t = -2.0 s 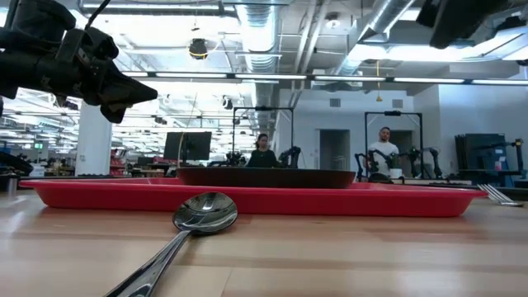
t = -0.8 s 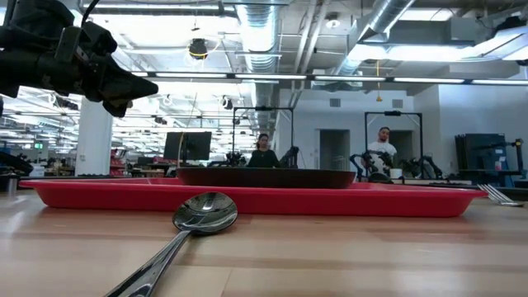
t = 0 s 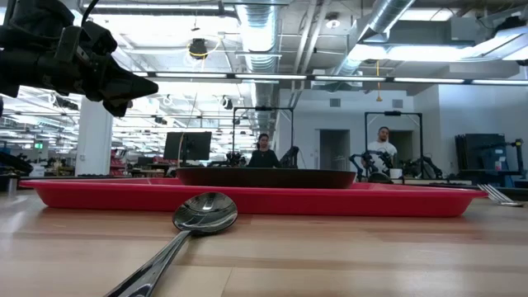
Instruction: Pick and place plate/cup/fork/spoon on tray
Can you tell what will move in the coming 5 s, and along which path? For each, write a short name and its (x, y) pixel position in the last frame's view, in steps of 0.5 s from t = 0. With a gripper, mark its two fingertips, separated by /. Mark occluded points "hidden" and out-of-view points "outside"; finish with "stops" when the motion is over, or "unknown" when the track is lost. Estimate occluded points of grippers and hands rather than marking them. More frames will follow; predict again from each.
blue patterned cup: hidden hidden (385, 63) (344, 114) (348, 139) (352, 155) (352, 158) stops
robot's right gripper: outside outside (391, 37)/(390, 37) (345, 91)/(345, 91) (350, 124)/(350, 124) (353, 139)/(353, 139) (349, 138)/(349, 139) (349, 138)/(349, 139) (341, 124)/(342, 126) (323, 99)/(323, 99) (334, 167)/(334, 167)

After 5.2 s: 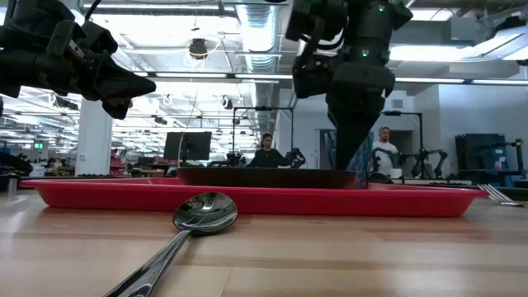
fork with pink handle: (505, 198) (505, 198) (505, 198) (505, 198) (505, 198) (505, 198) (505, 198) (505, 198) (505, 199) (460, 179) (386, 144)
robot's right gripper: (339, 169)/(339, 169) (341, 169)/(341, 169) (344, 176)/(344, 176) (335, 155)/(335, 155) (459, 129)/(459, 129) (481, 170)/(496, 168) (474, 189)/(501, 184) (478, 206)/(505, 203) (486, 206)/(496, 205) (458, 182)/(469, 182) (398, 108)/(408, 111)

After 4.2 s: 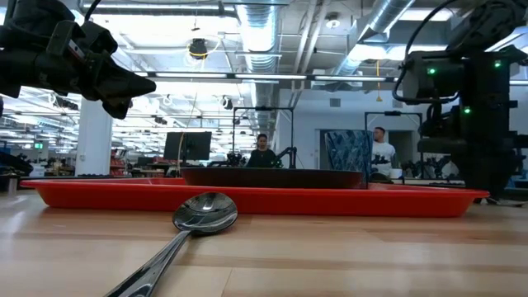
fork with pink handle: (505, 200) (430, 165) (356, 130) (283, 104) (227, 103) (209, 66) (205, 61) (201, 60) (200, 61) (196, 59) (188, 54)
robot's left gripper: (155, 87)/(155, 87) (153, 85)/(153, 85) (157, 78)/(156, 77) (173, 82)/(172, 80) (188, 85)/(192, 80) (199, 85)/(205, 78) (203, 77)/(209, 67) (204, 75)/(206, 73) (204, 76)/(205, 76) (202, 81)/(202, 80) (191, 70)/(191, 69)
robot's right gripper: (483, 205)/(494, 204) (440, 158)/(451, 159) (357, 75)/(366, 79) (266, 71)/(274, 75) (222, 52)/(230, 57) (210, 24)/(218, 32) (207, 14)/(215, 23) (204, 10)/(213, 18) (199, 6)/(217, 20) outside/(261, 1) (287, 68)/(288, 68)

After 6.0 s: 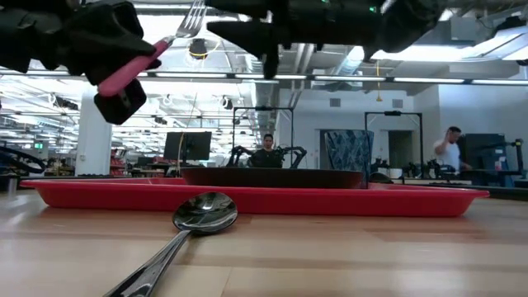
fork with pink handle: (153, 51) (153, 53) (149, 48) (148, 50) (148, 50) (148, 53) (158, 68) (172, 88) (175, 89) (173, 69) (179, 73)
robot's left gripper: (157, 60)/(156, 57) (155, 60)/(154, 57) (149, 56)/(148, 53) (149, 59)/(148, 56) (150, 59)/(149, 56) (151, 59)/(149, 54) (165, 81)/(158, 67) (159, 100)/(150, 81) (143, 98)/(137, 86) (151, 79)/(148, 74) (177, 69)/(185, 69)
robot's right gripper: (207, 3)/(210, 28) outside/(194, 23) (192, 11)/(203, 37) outside/(190, 14) outside/(188, 6) outside/(187, 3) (192, 18)/(193, 19) (205, 42)/(205, 42) (215, 53)/(215, 53) (218, 40)/(218, 41) (223, 43)/(224, 44)

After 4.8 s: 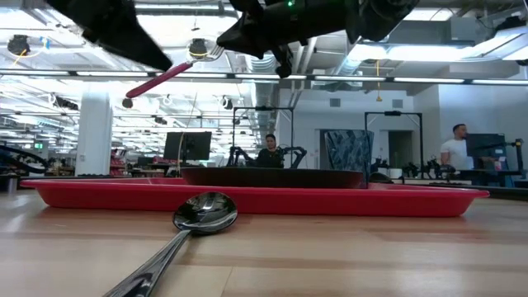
fork with pink handle: (175, 71) (185, 76) (179, 77) (172, 78) (157, 103) (142, 144) (142, 159) (143, 172) (146, 183) (148, 189) (148, 189)
robot's left gripper: (167, 69)/(169, 68) (184, 80)/(193, 82) (187, 84)/(191, 85) (178, 92)/(180, 93) (150, 111)/(152, 111) (146, 155)/(149, 153) (137, 171)/(142, 169) (139, 184)/(144, 182) (137, 192)/(145, 190) (135, 192)/(144, 190) (141, 179)/(148, 178)
robot's right gripper: (220, 42)/(220, 42) (228, 41)/(228, 41) (227, 38)/(228, 38) (224, 36)/(230, 42) (242, 30)/(253, 38) (271, 73)/(272, 73) (299, 35)/(299, 36) (300, 31)/(300, 31) (300, 32)/(300, 33) (300, 31)/(300, 32) (300, 25)/(301, 25)

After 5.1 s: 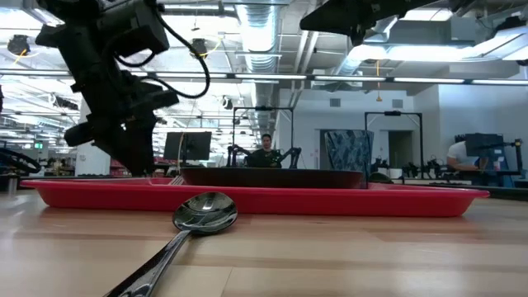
robot's left gripper: (143, 174)/(150, 172) (155, 149)/(161, 146) (155, 146)/(161, 143) (169, 134)/(174, 131) (173, 130)/(173, 130) (165, 136)/(165, 136) (171, 152)/(171, 152) (169, 161)/(169, 161) (167, 178)/(167, 178) (160, 188)/(160, 188) (156, 186)/(156, 186)
robot's right gripper: (301, 23)/(301, 24) (301, 23)/(301, 23) (301, 23)/(301, 23) (301, 23)/(301, 24) (301, 26)/(301, 27) (301, 26)/(301, 27) (305, 31)/(305, 31) (308, 43)/(307, 43) (306, 38)/(306, 38) stops

